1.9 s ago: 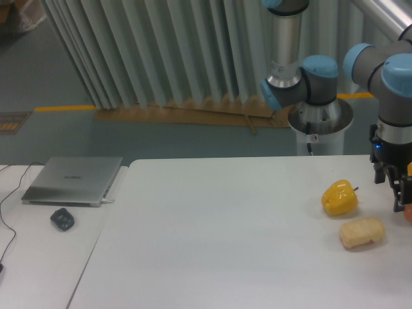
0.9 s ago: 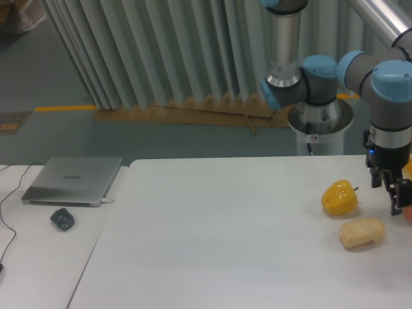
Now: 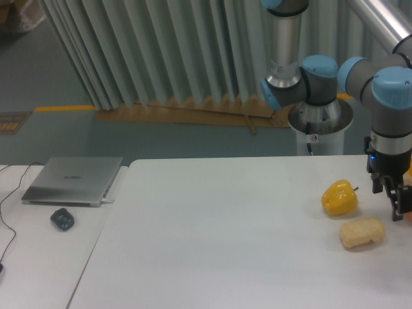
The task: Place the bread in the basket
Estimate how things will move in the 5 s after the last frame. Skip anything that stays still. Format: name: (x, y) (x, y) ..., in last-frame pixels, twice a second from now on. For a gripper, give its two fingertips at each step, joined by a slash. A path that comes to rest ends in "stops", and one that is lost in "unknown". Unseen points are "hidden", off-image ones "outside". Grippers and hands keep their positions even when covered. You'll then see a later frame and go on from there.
gripper: (398, 219)/(378, 193) (400, 229)/(381, 203) (390, 233)/(372, 206) (375, 235)/(358, 207) (370, 240)/(354, 212) (372, 244)/(356, 215) (370, 243)/(355, 214) (369, 245)/(354, 216) (369, 247)/(354, 218) (370, 247)/(354, 219) (374, 245)/(360, 219)

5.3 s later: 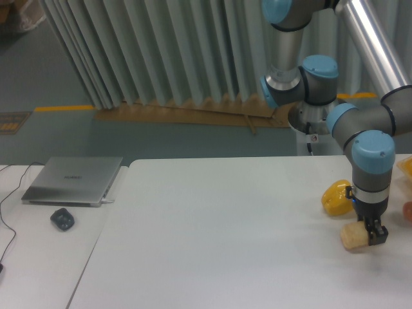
pale bread roll: (362, 234) (363, 236) (364, 238) (365, 238) (371, 231) (379, 221) (393, 207) (408, 194) hidden hidden hidden
gripper: (373, 244)/(362, 223) (372, 242)/(363, 225) (373, 239)/(366, 228) (372, 238)/(368, 230) (375, 235)/(370, 227) (387, 221)/(382, 214) (398, 207)/(393, 200) outside outside outside outside

